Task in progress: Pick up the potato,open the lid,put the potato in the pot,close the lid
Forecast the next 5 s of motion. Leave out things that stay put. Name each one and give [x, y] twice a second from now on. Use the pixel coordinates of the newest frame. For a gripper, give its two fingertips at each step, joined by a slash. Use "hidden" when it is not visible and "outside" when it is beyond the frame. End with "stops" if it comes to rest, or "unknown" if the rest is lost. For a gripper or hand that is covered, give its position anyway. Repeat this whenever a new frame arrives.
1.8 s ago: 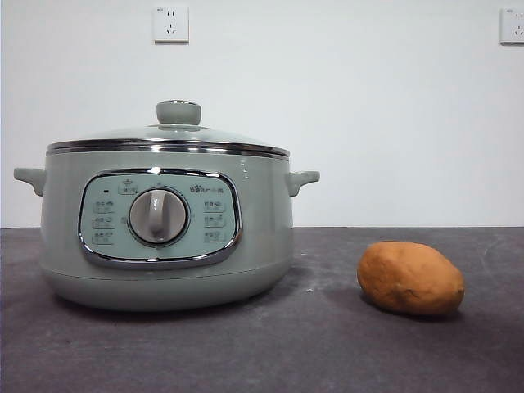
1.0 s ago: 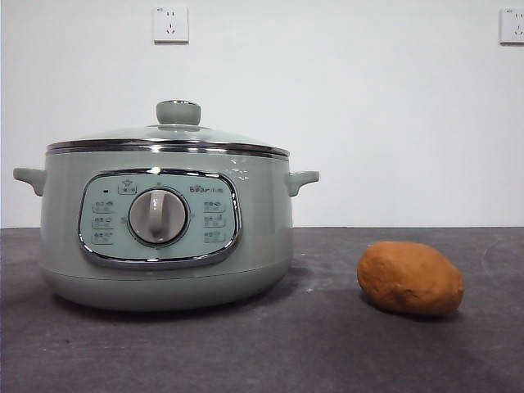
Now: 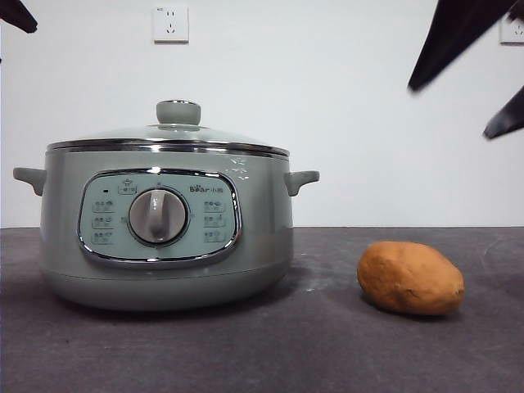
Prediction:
orange-brown potato: [410, 278] [410, 278] [407, 266] [437, 214] [448, 196] [446, 186] [367, 76] [248, 89] hidden hidden hidden
glass pot lid with knob: [169, 135] [169, 135] [169, 135] [169, 135] [169, 135] [166, 127] [113, 36] hidden hidden hidden [84, 8]
left gripper: [34, 29]/[0, 61] [34, 29]/[0, 61] [38, 30]/[4, 62] [135, 53]/[101, 77] [194, 97]/[153, 109] [203, 104]/[158, 111] outside outside outside outside outside
right gripper: [412, 89]/[486, 135] [346, 248]/[421, 248] [362, 280]/[430, 263] [387, 229]/[462, 212] [396, 211]/[474, 195] [394, 201]/[471, 185] [322, 82]/[394, 79] [210, 92]/[272, 91] [154, 179]/[211, 180] [138, 201]/[209, 205] outside

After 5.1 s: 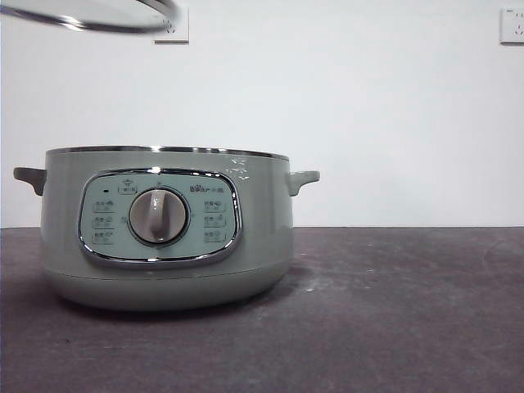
glass pot lid with knob: [84, 8] [152, 105] [177, 130] [169, 135] stops
left gripper: outside [204, 110]/[159, 115] [212, 112]/[167, 118] [206, 117]/[161, 122] [207, 116]/[157, 124] [154, 36]/[107, 58] [65, 49]/[29, 84] [29, 66]/[0, 106] outside outside outside
right gripper: outside outside outside outside outside outside [433, 105]/[522, 135] [438, 110]/[522, 140] [440, 112]/[522, 142] stops

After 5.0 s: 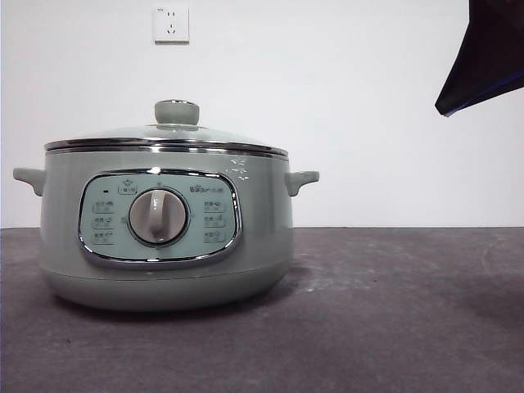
right gripper: [440, 112]/[522, 142] [483, 85]/[522, 118] outside outside outside outside outside outside outside outside outside

